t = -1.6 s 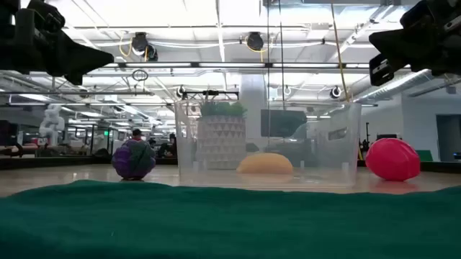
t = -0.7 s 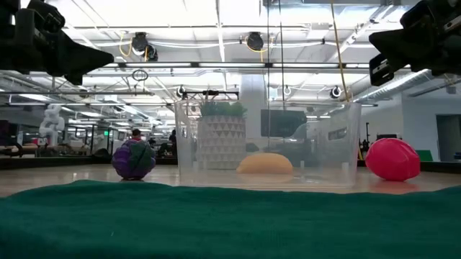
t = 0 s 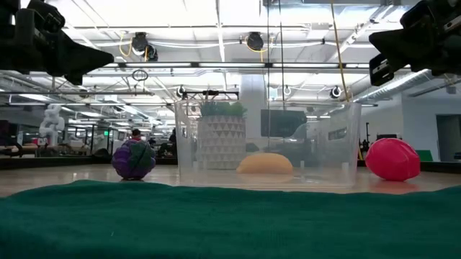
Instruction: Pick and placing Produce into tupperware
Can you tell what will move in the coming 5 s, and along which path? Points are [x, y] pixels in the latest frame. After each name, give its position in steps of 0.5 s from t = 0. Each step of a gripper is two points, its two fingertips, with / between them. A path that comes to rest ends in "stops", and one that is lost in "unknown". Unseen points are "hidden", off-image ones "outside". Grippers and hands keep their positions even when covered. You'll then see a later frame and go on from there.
robot's left gripper: [113, 58]/[112, 57] [113, 58]/[112, 57] [113, 58]/[112, 57] [113, 58]/[112, 56] [113, 54]/[112, 53] [111, 51]/[110, 50] [116, 56]/[115, 54] [124, 44]/[123, 43] [137, 23]/[135, 21] [143, 4]/[141, 2] [147, 9]/[146, 7]
robot's right gripper: [372, 43]/[372, 43] [372, 43]/[372, 43] [372, 43]/[372, 43] [372, 43]/[372, 43] [372, 42]/[372, 42] [373, 33]/[373, 33] stops

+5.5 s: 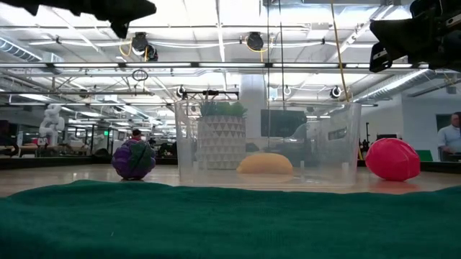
robot's left gripper: [158, 9]/[157, 7] [171, 21]/[170, 19] [176, 36]/[175, 34] [178, 44]/[177, 42] [166, 66]/[164, 65] [164, 62]/[163, 62] [161, 78]/[160, 78] [167, 76]/[166, 76] [167, 73]/[164, 72] [169, 72]/[163, 71] [174, 75]/[157, 68]

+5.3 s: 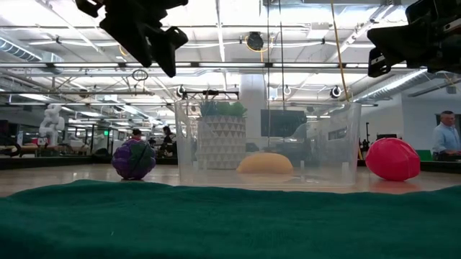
robot's left gripper: [174, 76]/[150, 67] [173, 101]/[148, 97] [171, 122]/[138, 118] [169, 122]/[134, 116] [161, 132]/[124, 130] [166, 131]/[130, 130] [161, 141]/[126, 142] [159, 150]/[121, 153] [160, 157]/[122, 162] [161, 158]/[124, 161] [159, 159]/[120, 159]

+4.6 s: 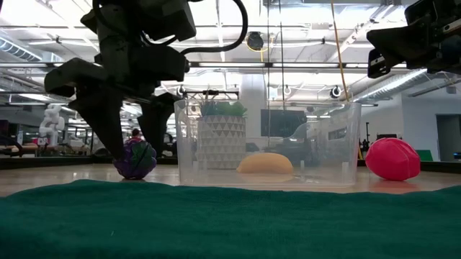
purple toy grapes: [135, 160] [135, 160] [135, 160] [139, 159] [132, 158] [131, 154] [132, 153] [130, 154] [127, 157] [123, 158] [119, 159]
robot's left gripper: [160, 158]/[122, 160] [161, 158]/[123, 160] [158, 158]/[127, 160] [156, 157]/[133, 158] [153, 153]/[133, 154] [152, 148]/[134, 149] [155, 147]/[137, 148] [153, 154]/[135, 154] [154, 155]/[134, 155] [156, 156]/[128, 157] [152, 159]/[118, 159]

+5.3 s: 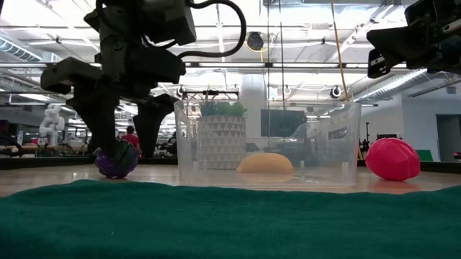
purple toy grapes: [116, 159] [114, 159] [114, 159] [114, 159] [114, 159] [115, 159] [116, 159] [120, 159] [125, 155] [130, 146] [133, 137]
robot's left gripper: [151, 159]/[114, 159] [144, 160]/[102, 159] [149, 159]/[108, 158] [143, 161]/[93, 159] [143, 166]/[94, 165] [141, 176]/[95, 179] [141, 176]/[93, 179] [136, 176]/[102, 179] [134, 176]/[107, 178] [142, 163]/[114, 164] [143, 158]/[115, 159]

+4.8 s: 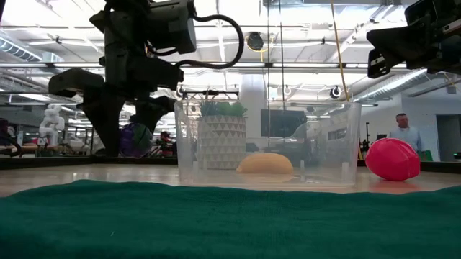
purple toy grapes: [133, 140] [134, 128] [153, 61] [147, 39] [141, 17] [137, 0] [143, 3] [140, 15] [131, 23] [130, 38] [132, 35]
robot's left gripper: [145, 158]/[118, 158] [147, 143]/[121, 143] [168, 77]/[150, 72] [165, 48]/[149, 40] [153, 11]/outside [156, 1]/outside [166, 3]/outside [158, 20]/[147, 9] [150, 30]/[137, 19] [149, 43]/[137, 32] [151, 39]/[140, 27]

